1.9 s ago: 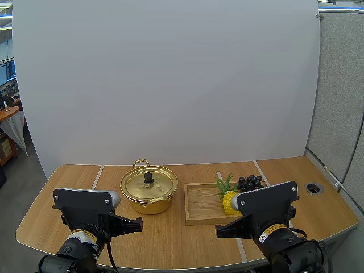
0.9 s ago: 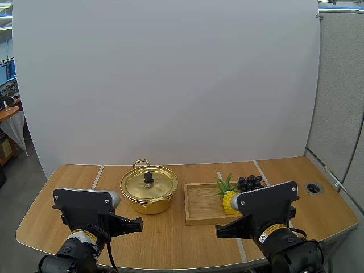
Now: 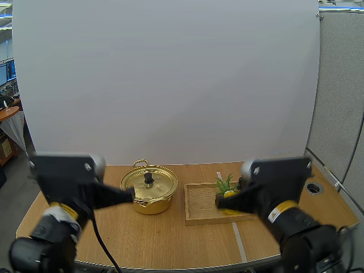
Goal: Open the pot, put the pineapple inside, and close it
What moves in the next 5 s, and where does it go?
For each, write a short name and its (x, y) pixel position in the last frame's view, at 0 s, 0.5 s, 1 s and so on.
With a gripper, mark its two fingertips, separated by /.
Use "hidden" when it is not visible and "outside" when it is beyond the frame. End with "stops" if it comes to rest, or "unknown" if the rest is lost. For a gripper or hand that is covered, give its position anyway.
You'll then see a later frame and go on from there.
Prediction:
robot's left gripper: (102, 161)/(102, 161) (73, 99)/(73, 99) (80, 116)/(80, 116) (106, 129)/(106, 129) (116, 137)/(117, 138) (108, 149)/(133, 159) (122, 146)/(145, 159) (129, 149)/(149, 160) (142, 153)/(160, 165) (143, 163)/(160, 174) (148, 166)/(154, 170)
robot's right gripper: (246, 174)/(246, 174) (264, 114)/(264, 114) (263, 149)/(263, 149) (247, 160)/(247, 160) (235, 164)/(249, 163) (225, 158)/(256, 156) (230, 162)/(261, 160) (232, 163)/(263, 161) stops

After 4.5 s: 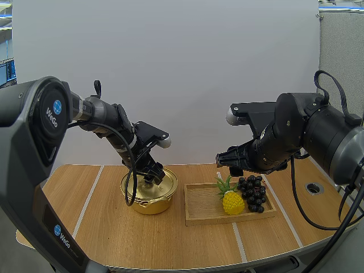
gold pot lid with black knob: (149, 183) (149, 183) (149, 156) (137, 78) (129, 30) (128, 23) stops
yellow toy pineapple: (231, 197) (231, 197) (231, 197) (231, 197) (231, 197) (231, 197) (231, 197) (231, 197) (231, 197) (228, 193) (213, 169)
robot's left gripper: (143, 163)/(160, 174) (148, 166)/(154, 170) (148, 147)/(155, 151) (133, 55)/(142, 60) outside/(131, 2) outside stops
robot's right gripper: (233, 163)/(264, 161) (233, 163)/(264, 161) (233, 163)/(264, 161) (233, 163)/(264, 161) (233, 162)/(264, 159) (228, 163)/(257, 160) (221, 181)/(247, 178) (220, 192)/(245, 190) (221, 198)/(245, 196) (221, 204)/(243, 201) (220, 188)/(241, 186)

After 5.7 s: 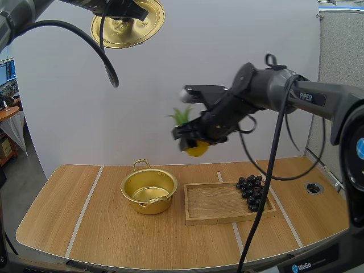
yellow toy pineapple: (191, 135) (170, 154) (149, 172) (152, 186) (152, 189) stops
robot's right gripper: (188, 141)/(210, 139) (144, 162)/(164, 155) (142, 177)/(160, 170) (144, 190)/(162, 183) (144, 193)/(162, 187) (140, 188)/(161, 181) (140, 153)/(164, 145) (158, 126)/(190, 116) (201, 133)/(236, 118) (229, 181)/(264, 163) (237, 195)/(268, 180)

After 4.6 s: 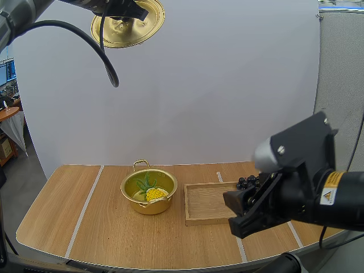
gold pot lid with black knob: (128, 22) (128, 22) (128, 25) (128, 31) (130, 57) (134, 111) (140, 161) (146, 174) (149, 179) stops
robot's left gripper: outside outside outside outside (122, 22)/(132, 28) (132, 87)/(140, 92) (140, 143)/(146, 148) (147, 152)/(153, 157) (148, 163)/(154, 168) (148, 164)/(154, 169) (149, 166)/(154, 171)
robot's right gripper: (229, 189)/(263, 171) (243, 192)/(263, 183) (248, 189)/(248, 189) stops

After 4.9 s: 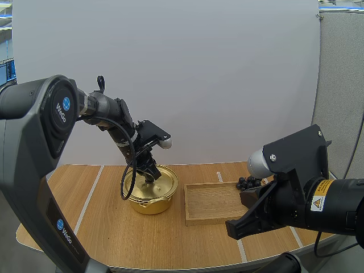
robot's left gripper: (149, 166)/(154, 171) (145, 165)/(158, 177) (142, 110)/(158, 125) (124, 54)/(149, 77) (118, 88)/(138, 104) (127, 145)/(127, 145) (100, 122)/(100, 122) (103, 146)/(103, 146) (110, 172)/(110, 172) (114, 195)/(114, 195) (114, 196)/(114, 196)
robot's right gripper: (246, 190)/(246, 190) (246, 190)/(246, 190) (246, 190)/(246, 190) (246, 190)/(246, 190) (246, 190)/(246, 190) (247, 190)/(247, 190) (257, 155)/(257, 155) (264, 133)/(264, 133) (250, 189)/(250, 189) (249, 202)/(249, 202) (249, 202)/(249, 202)

